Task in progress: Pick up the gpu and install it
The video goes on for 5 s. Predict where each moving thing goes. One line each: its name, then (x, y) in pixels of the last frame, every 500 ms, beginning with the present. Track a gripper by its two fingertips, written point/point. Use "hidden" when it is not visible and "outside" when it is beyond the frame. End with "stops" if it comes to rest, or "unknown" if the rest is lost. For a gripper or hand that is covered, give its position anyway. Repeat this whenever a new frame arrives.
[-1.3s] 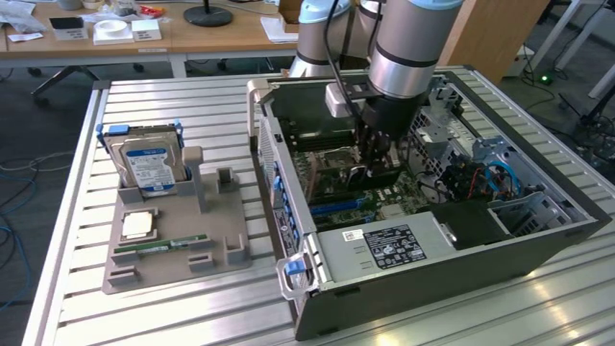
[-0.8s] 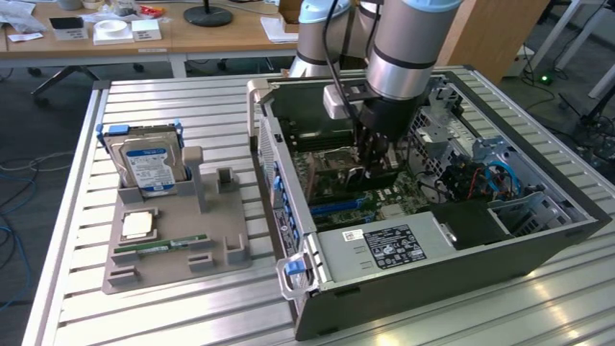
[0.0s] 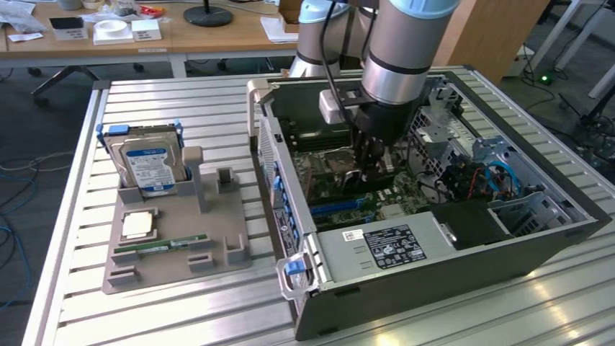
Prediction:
black graphics card: (368, 184) (367, 185) (365, 186) (364, 188) (362, 188) (361, 188) (359, 189) (357, 189) stops
gripper: (358, 178)/(361, 186) (356, 180)/(359, 187) (354, 181)/(358, 188) (353, 181)/(357, 189) (352, 182)/(355, 190) (351, 183)/(354, 190) (349, 183)/(353, 191) (348, 183)/(351, 191) stops

